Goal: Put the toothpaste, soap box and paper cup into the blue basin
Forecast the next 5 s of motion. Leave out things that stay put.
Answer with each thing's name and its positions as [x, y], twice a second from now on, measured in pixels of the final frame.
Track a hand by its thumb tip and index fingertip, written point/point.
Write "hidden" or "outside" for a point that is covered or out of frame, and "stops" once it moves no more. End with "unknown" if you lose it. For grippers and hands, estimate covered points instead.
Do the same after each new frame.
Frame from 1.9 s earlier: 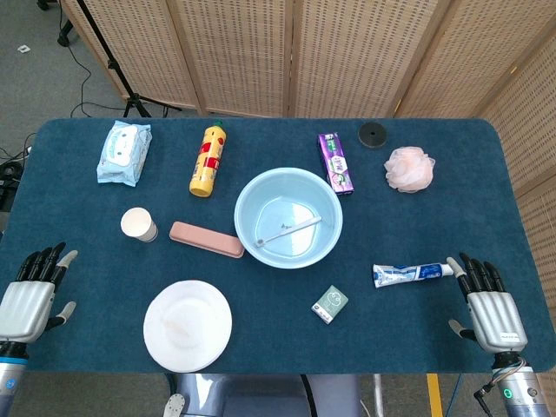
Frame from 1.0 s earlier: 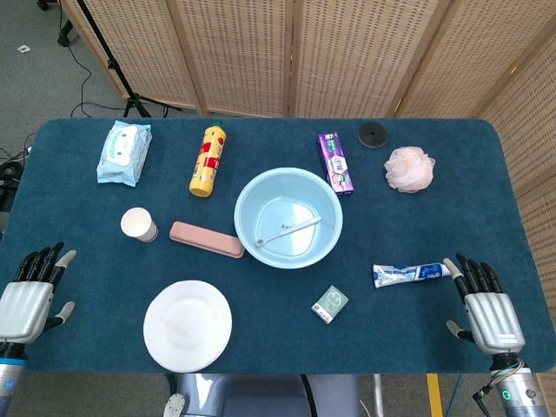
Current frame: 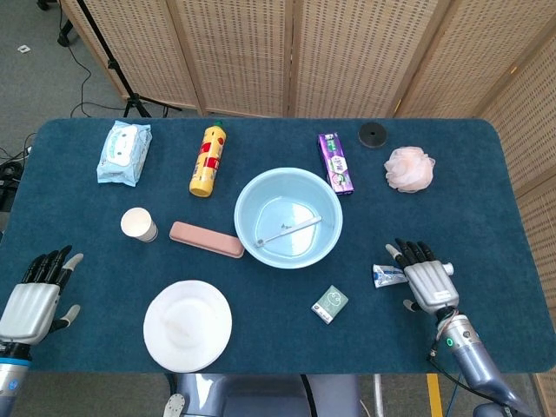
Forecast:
blue and white toothpaste tube: [411, 274] [411, 274] [412, 274] [418, 284] [420, 285] [421, 279] [416, 262] [383, 247] [340, 241] [322, 235] [300, 230]
left robot hand: [78, 307]/[82, 255] [83, 309]/[89, 258] [85, 310]/[90, 259] [87, 311]/[92, 260] [87, 311]/[92, 260] [85, 310]/[89, 258] [85, 310]/[89, 258] [86, 311]/[90, 259] [91, 315]/[96, 263] [93, 316]/[99, 264] [94, 316]/[101, 265]
right robot hand: [405, 301]/[387, 246] [412, 295]/[394, 246] [413, 293]/[400, 257] [417, 295]/[406, 266] [419, 295]/[408, 268] [420, 288]/[410, 260] [414, 271]/[403, 242] [382, 258]/[369, 228] [338, 251]/[324, 221] [324, 248]/[307, 213] [326, 245]/[306, 203]

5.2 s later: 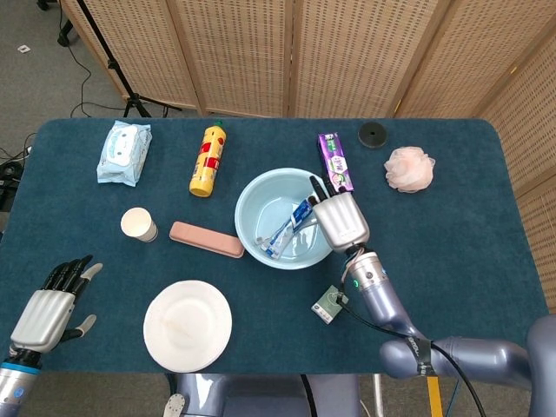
small green soap box: [330, 304] [330, 304] [330, 304] [330, 304] [330, 304] [330, 304] [331, 307] [334, 313] [341, 313] [349, 301] [357, 261]
left robot hand: [94, 316]/[101, 265] [96, 318]/[104, 267] [95, 317]/[102, 266] [91, 315]/[97, 264] [88, 313]/[93, 261] [86, 312]/[91, 260] stops
right robot hand: [331, 243]/[310, 199] [374, 259]/[361, 217] [377, 306]/[358, 259] [352, 321]/[332, 275] [347, 323]/[329, 278] [342, 328]/[325, 282] [341, 327]/[328, 286] [346, 326]/[336, 291] [352, 322]/[344, 291] [360, 310]/[353, 280] [369, 270]/[363, 238]

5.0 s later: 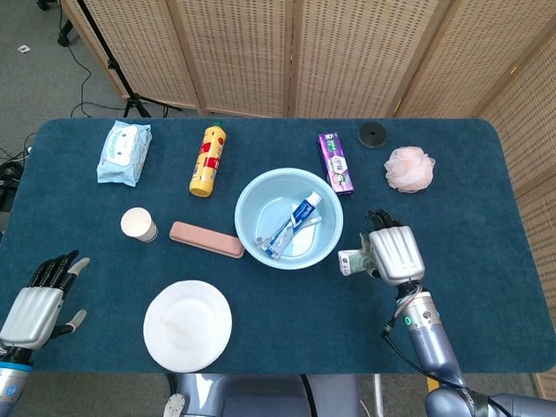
small green soap box: [357, 261] [329, 249] [302, 240] [297, 239] [306, 249] stops
left robot hand: [85, 311]/[88, 259] [86, 312]/[90, 260] [88, 313]/[92, 261] [88, 313]/[93, 261] [89, 314]/[93, 262] [93, 316]/[99, 264] [98, 310]/[102, 259] [96, 276]/[99, 225] [110, 250]/[118, 202] [130, 243]/[141, 200] [137, 239]/[147, 206]
right robot hand: [369, 270]/[363, 238] [341, 258]/[332, 224] [318, 249]/[306, 212] [320, 249]/[305, 203] [352, 265]/[342, 219] [401, 306]/[398, 255] [440, 325]/[438, 263] [443, 327]/[441, 264] [445, 326]/[444, 263] [452, 324]/[454, 261] [450, 325]/[451, 263]

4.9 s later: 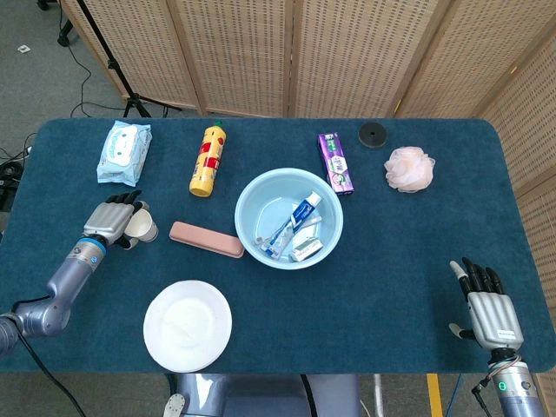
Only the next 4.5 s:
white paper cup: [140, 225] [143, 224] [163, 202] [207, 186] [254, 195] [273, 209] [261, 218] [268, 212] stops
left robot hand: [136, 240]/[147, 206] [140, 237]/[148, 208] [159, 217]/[168, 184] [201, 201]/[211, 167] [248, 210]/[260, 174] [268, 223]/[283, 184] [248, 227]/[265, 181] [184, 238]/[199, 189] [126, 279]/[132, 229] [92, 298]/[92, 247]
right robot hand: [450, 325]/[451, 262] [449, 326]/[450, 263] [451, 325]/[453, 262] [456, 323]/[462, 259] [463, 320]/[471, 258] [468, 319]/[481, 255] [468, 319]/[480, 256] [463, 320]/[472, 256] [460, 320]/[468, 257] [456, 320]/[462, 256]

